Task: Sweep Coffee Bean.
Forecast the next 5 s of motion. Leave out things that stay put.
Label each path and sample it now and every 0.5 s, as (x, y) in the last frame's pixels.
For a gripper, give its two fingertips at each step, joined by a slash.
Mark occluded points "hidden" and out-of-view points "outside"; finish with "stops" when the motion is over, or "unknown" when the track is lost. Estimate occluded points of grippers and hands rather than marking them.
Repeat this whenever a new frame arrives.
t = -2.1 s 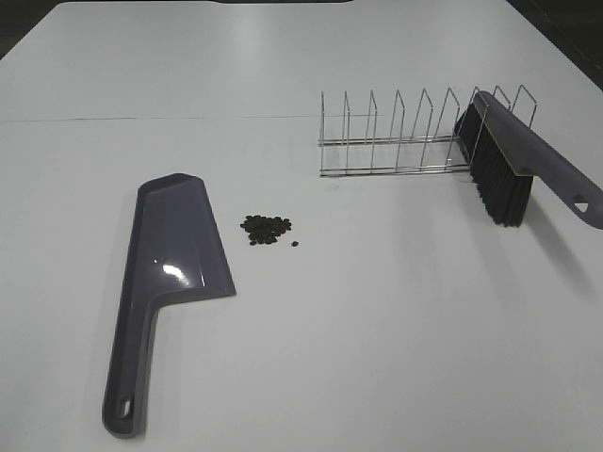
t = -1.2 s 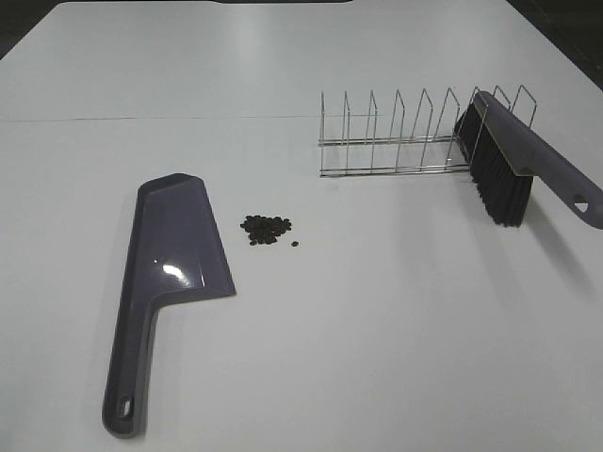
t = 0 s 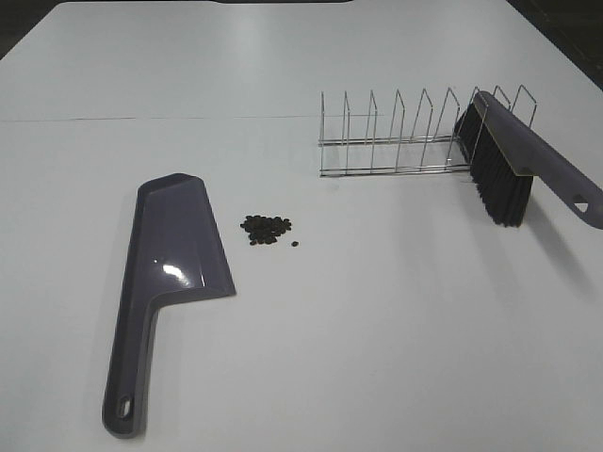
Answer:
left gripper: outside outside outside outside outside outside outside (23, 291)/(82, 286) (93, 322)/(179, 315) (104, 331)/(180, 323) (116, 333)/(174, 327)

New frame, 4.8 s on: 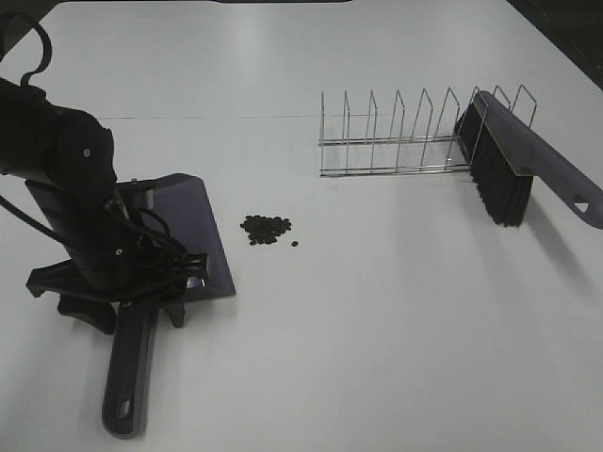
purple-gray dustpan: (165, 278) (166, 279) (161, 278) (119, 228) (89, 219) (104, 222) (114, 223) (116, 223) (118, 224) (119, 225) (117, 232)
hand brush with black bristles: (516, 160) (516, 160) (516, 160) (516, 160) (516, 160) (516, 160) (516, 160) (516, 160) (517, 160) (520, 160) (544, 169)
left gripper: (111, 333)/(179, 327) (122, 331)/(167, 328) (113, 327)/(149, 329) (55, 274)/(89, 280) (4, 256)/(32, 269) (18, 254)/(46, 269) (28, 252)/(55, 268) (31, 251)/(58, 267) (33, 251)/(61, 266) (34, 251)/(62, 266) (32, 261)/(60, 276)
right gripper: outside outside outside outside outside outside outside outside (497, 137)/(539, 127) (504, 160)/(534, 152) (530, 169)/(560, 161)

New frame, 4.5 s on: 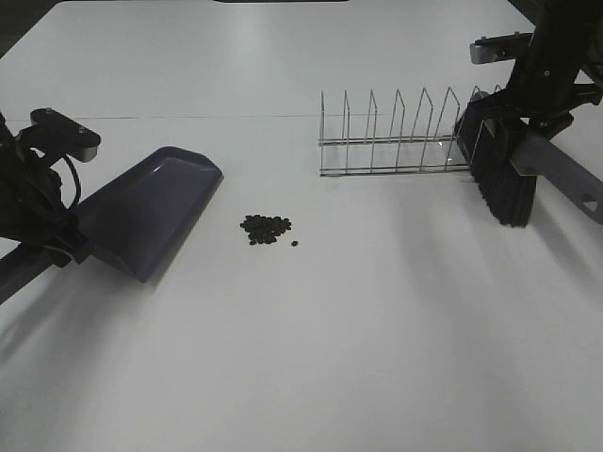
purple-gray dustpan: (119, 225) (117, 232) (116, 239) (130, 245) (155, 251) (156, 261) (155, 267) (161, 267) (170, 264) (166, 255) (128, 231)
hand brush with black bristles: (520, 160) (546, 170) (572, 180) (537, 196) (463, 218) (363, 224) (287, 230) (240, 211) (253, 125) (360, 48) (523, 87)
pile of dark coffee beans: (266, 229) (266, 229) (266, 229) (266, 229) (266, 229) (265, 229) (263, 229) hidden (173, 252) hidden hidden
left gripper: (34, 251)/(62, 266) (32, 261)/(59, 277) (31, 271)/(57, 287) (50, 276)/(74, 292) (82, 277)/(105, 294) (83, 286)/(105, 306) (82, 292)/(106, 312) (89, 295)/(115, 314) (98, 294)/(125, 311) (99, 293)/(129, 305) (68, 276)/(101, 283)
right gripper: (504, 162)/(533, 153) (532, 170)/(562, 162) (561, 178)/(591, 170) (518, 194)/(546, 186) (427, 217)/(451, 206) (327, 227)/(350, 216) (252, 230)/(279, 220) (209, 205)/(241, 196) (225, 123)/(257, 113) (322, 35)/(355, 24) (500, 82)/(539, 72)

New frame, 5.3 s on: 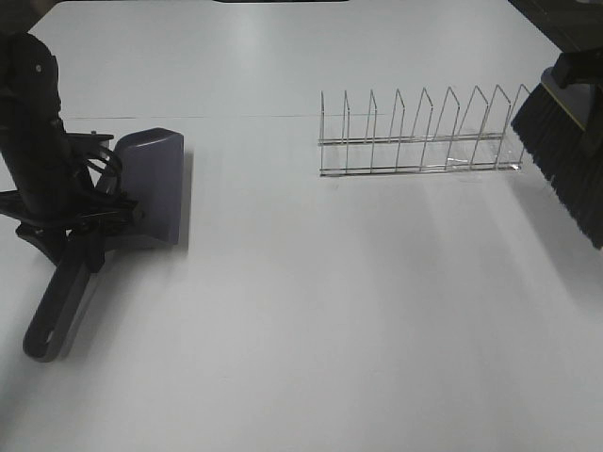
purple-gray dustpan: (118, 219) (118, 216) (118, 216) (118, 217) (118, 217) (119, 217) (120, 216) (120, 216) (120, 216) (123, 211) (132, 212)
hand brush with black bristles: (597, 158) (578, 183) (557, 178) (534, 164) (515, 153) (518, 156) (523, 152) (522, 150) (516, 154) stops
left gripper: (60, 266)/(95, 272) (62, 264)/(97, 269) (62, 264)/(97, 268) (62, 264)/(97, 268) (62, 264)/(97, 268) (63, 263)/(98, 268) (64, 262)/(99, 266) (64, 262)/(99, 266) (64, 262)/(99, 266) (68, 258)/(103, 262) (77, 257)/(112, 261)
right gripper: (586, 156)/(601, 148) (557, 182)/(589, 174) (534, 176)/(567, 168) (512, 163)/(543, 155) (493, 151)/(523, 144) (496, 155)/(526, 148) (499, 149)/(529, 141) (498, 147)/(529, 140) (481, 144)/(536, 137) (487, 118)/(554, 114) outside

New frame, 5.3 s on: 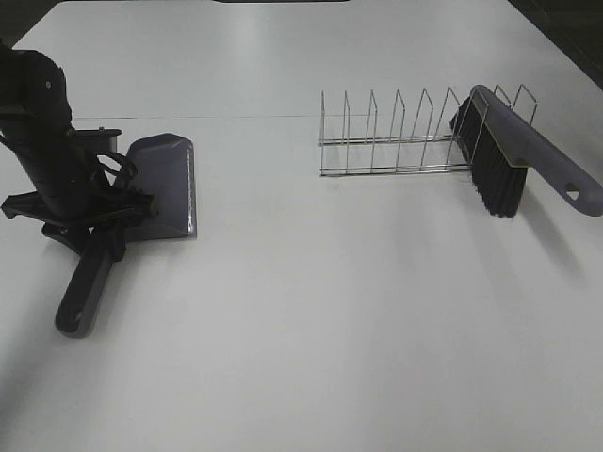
left gripper: (84, 257)/(119, 261) (62, 271)/(122, 274) (23, 218)/(103, 220) (3, 134)/(48, 137) (0, 87)/(3, 89) outside outside outside outside outside outside

